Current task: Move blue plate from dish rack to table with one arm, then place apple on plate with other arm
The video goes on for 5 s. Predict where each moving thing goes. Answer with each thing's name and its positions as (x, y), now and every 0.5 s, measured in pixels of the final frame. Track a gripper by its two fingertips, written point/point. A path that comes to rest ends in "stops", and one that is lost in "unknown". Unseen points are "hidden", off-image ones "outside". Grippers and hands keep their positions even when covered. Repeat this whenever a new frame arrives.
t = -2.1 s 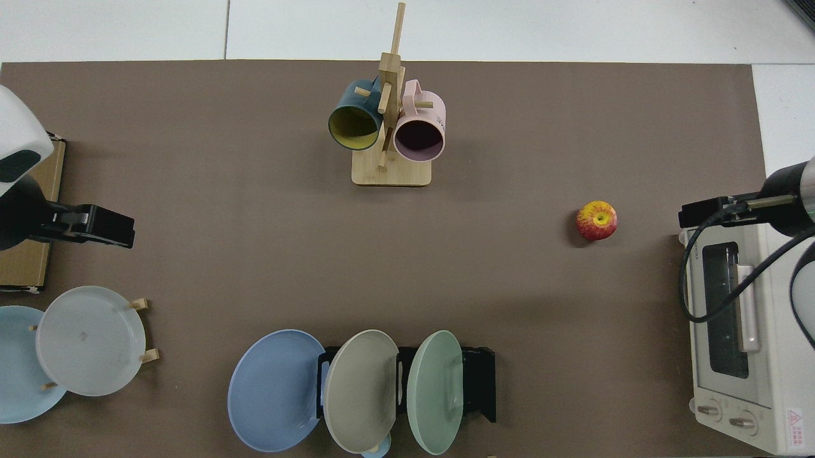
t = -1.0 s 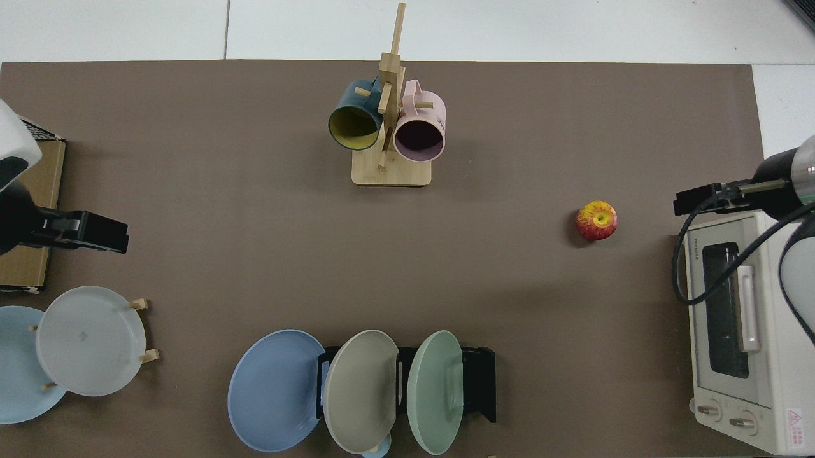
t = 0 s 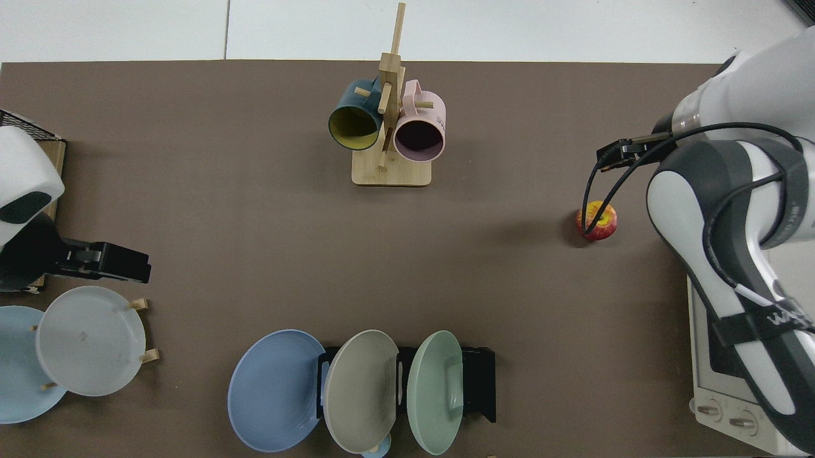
blue plate: (276, 391) (276, 391) (276, 391) (276, 391) (276, 391) (270, 386) (263, 378) (241, 330) (262, 282) (315, 244) (361, 233)
red apple: (596, 220) (596, 220) (596, 220) (596, 220) (596, 220) (596, 220) (596, 220) (609, 212) (626, 211) (645, 213) (649, 214)
left gripper: (148, 263)/(148, 274) (164, 281)/(164, 291) (200, 320)/(199, 329) (244, 368)/(243, 376) (248, 377)/(247, 385) (242, 372)/(241, 380) (234, 365)/(233, 373) (183, 322)/(183, 330) (201, 272)/(201, 280) (263, 238)/(263, 245) (314, 229)/(314, 237)
right gripper: (635, 154)/(641, 200) (625, 157)/(630, 203) (613, 170)/(618, 215) (600, 188)/(604, 232) (595, 198)/(599, 239) (594, 202)/(598, 239) (594, 203)/(598, 238) (606, 194)/(611, 230) (625, 192)/(630, 229) (644, 194)/(649, 232) (647, 195)/(652, 233)

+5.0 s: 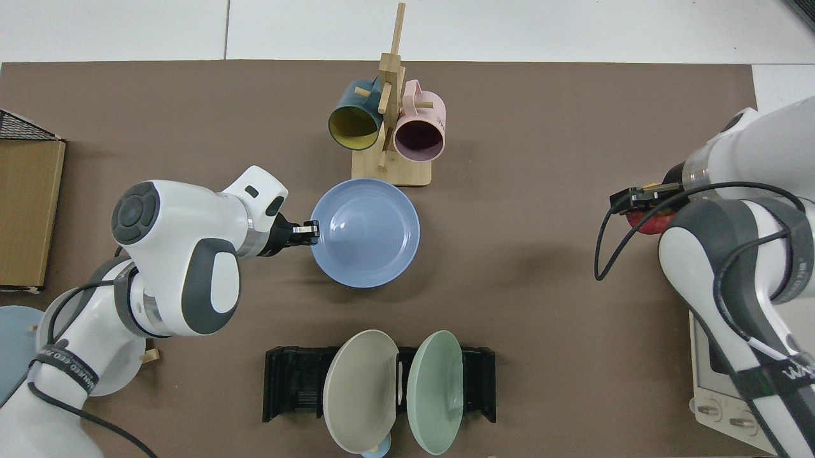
blue plate: (365, 233) (391, 246) stops
red apple: (649, 214) (635, 216) (613, 221) (581, 230) (522, 249) (461, 266) (432, 270) (412, 263) (386, 251) stops
left gripper: (318, 229)/(318, 237) (348, 243)/(348, 249) (350, 235)/(350, 242) (293, 219)/(292, 228) (201, 225)/(199, 234) (172, 235)/(171, 244) (163, 237)/(162, 247) (159, 232)/(158, 243) (150, 221)/(149, 231) stops
right gripper: (647, 195)/(652, 233) (633, 197)/(638, 235) (612, 202)/(615, 240) (580, 211)/(583, 249) (522, 229)/(523, 268) (463, 246)/(461, 285) (435, 251)/(431, 289) (414, 245)/(411, 282) (388, 233)/(386, 269) (388, 230)/(386, 268) (390, 225)/(387, 267)

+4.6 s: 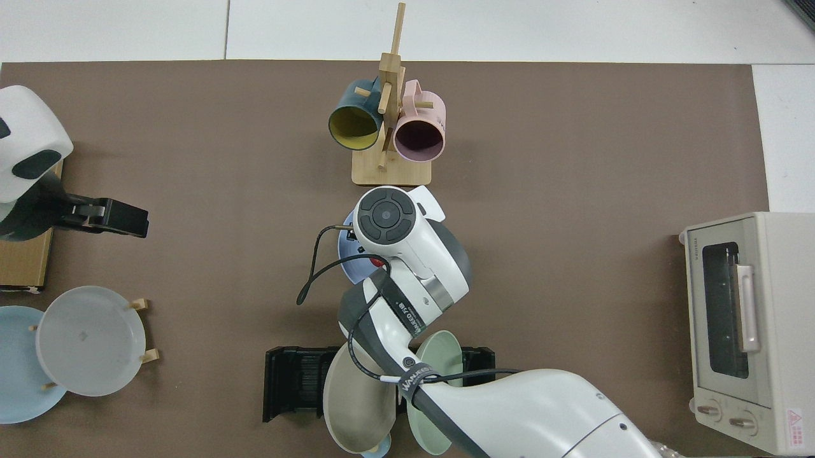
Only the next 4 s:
left gripper: (148, 219)/(146, 229) (145, 219)/(144, 228) (143, 219)/(142, 228) (141, 219)/(140, 228) (137, 219)/(135, 230) stops
right gripper: (388, 229)/(386, 270) (390, 223)/(388, 266) (414, 204)/(412, 249) (465, 185)/(465, 231) (550, 176)/(553, 222) (638, 172)/(641, 218) (680, 180)/(684, 226) (689, 189)/(692, 234) (681, 193)/(685, 239)

